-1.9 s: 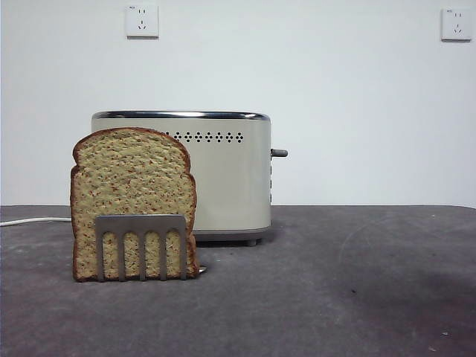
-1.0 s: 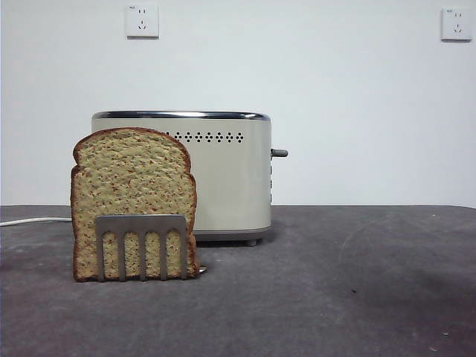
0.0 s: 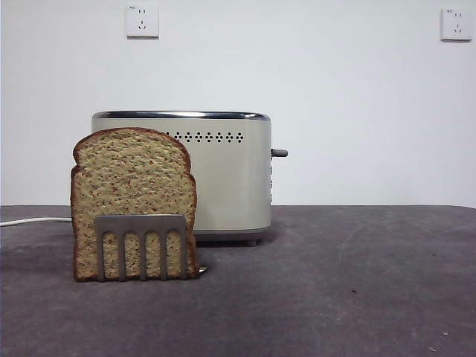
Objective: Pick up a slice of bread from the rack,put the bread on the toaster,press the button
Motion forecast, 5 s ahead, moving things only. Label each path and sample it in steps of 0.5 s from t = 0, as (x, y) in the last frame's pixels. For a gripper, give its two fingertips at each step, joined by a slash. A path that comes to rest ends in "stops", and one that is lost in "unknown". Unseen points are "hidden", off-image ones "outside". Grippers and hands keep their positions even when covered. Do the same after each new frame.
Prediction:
slice of bread: (134, 205) (134, 205) (134, 205) (134, 205) (133, 205) (150, 112) (166, 45) (174, 58) (182, 100) (186, 122) (186, 121)
left gripper: outside outside outside (123, 161)/(135, 152) (124, 162)/(131, 157) (138, 68)/(141, 66) (154, 6)/(156, 5) (166, 29)/(168, 28) (179, 77)/(181, 75) (188, 100)/(190, 98) outside

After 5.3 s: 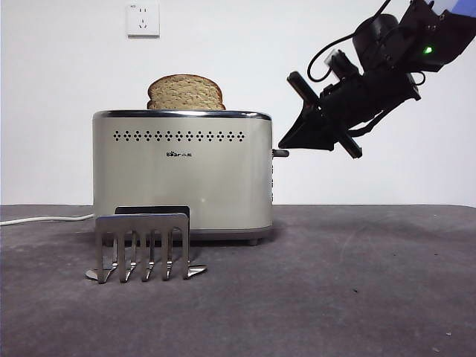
slice of bread: (187, 121) (186, 151) (186, 145) (183, 121) stops
gray toaster lever: (280, 153) (280, 184) (280, 179) (280, 153) stops
right gripper: (280, 147)/(281, 144) (277, 177)/(279, 175) (279, 172)/(280, 170) (295, 98)/(297, 96) outside outside outside outside outside outside outside

